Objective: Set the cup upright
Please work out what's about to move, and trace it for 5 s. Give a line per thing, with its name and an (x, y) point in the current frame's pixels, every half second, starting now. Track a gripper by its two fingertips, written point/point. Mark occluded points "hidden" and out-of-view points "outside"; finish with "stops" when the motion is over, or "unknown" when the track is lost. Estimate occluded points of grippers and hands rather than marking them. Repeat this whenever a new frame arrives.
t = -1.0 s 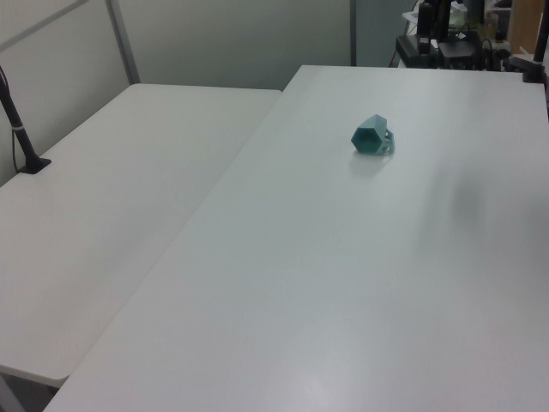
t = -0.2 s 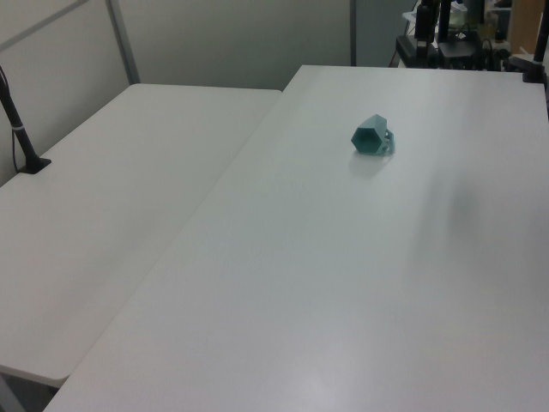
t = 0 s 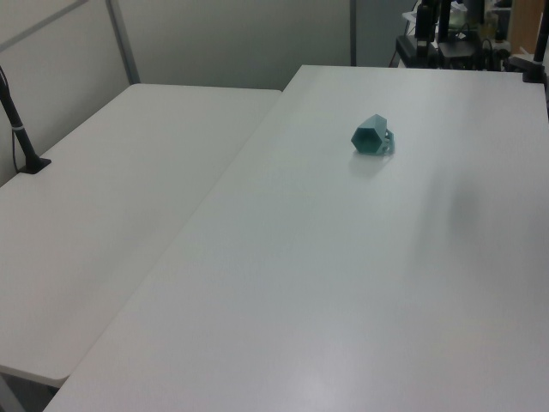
teal hexagonal cup: (372, 136) (372, 136) (372, 136) (372, 136) (372, 136) (372, 136) (372, 136) (372, 136) (372, 136) (372, 136) (374, 113)
gripper: (430, 39)/(423, 54) (432, 37)/(424, 53) (415, 45)/(406, 62) (382, 79)/(370, 106) (366, 93)/(358, 127) (364, 108)/(361, 143) (366, 106)/(361, 140) (368, 110)/(365, 141) (370, 115)/(368, 135) (369, 119)/(369, 122) (371, 101)/(370, 102)

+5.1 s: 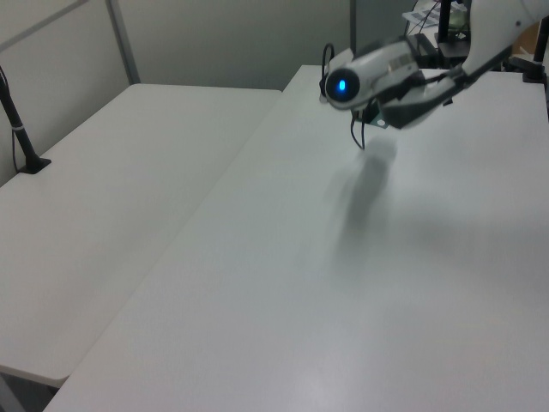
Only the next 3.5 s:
teal hexagonal cup: (374, 108) (392, 120) (396, 143) (390, 163) (389, 169) stops
gripper: (374, 93)/(373, 95) (396, 99)/(395, 100) (403, 128)/(402, 129) (399, 149)/(398, 150) (397, 157)/(395, 158) (409, 153)/(397, 162) (407, 117)/(386, 130) (416, 61)/(397, 74)

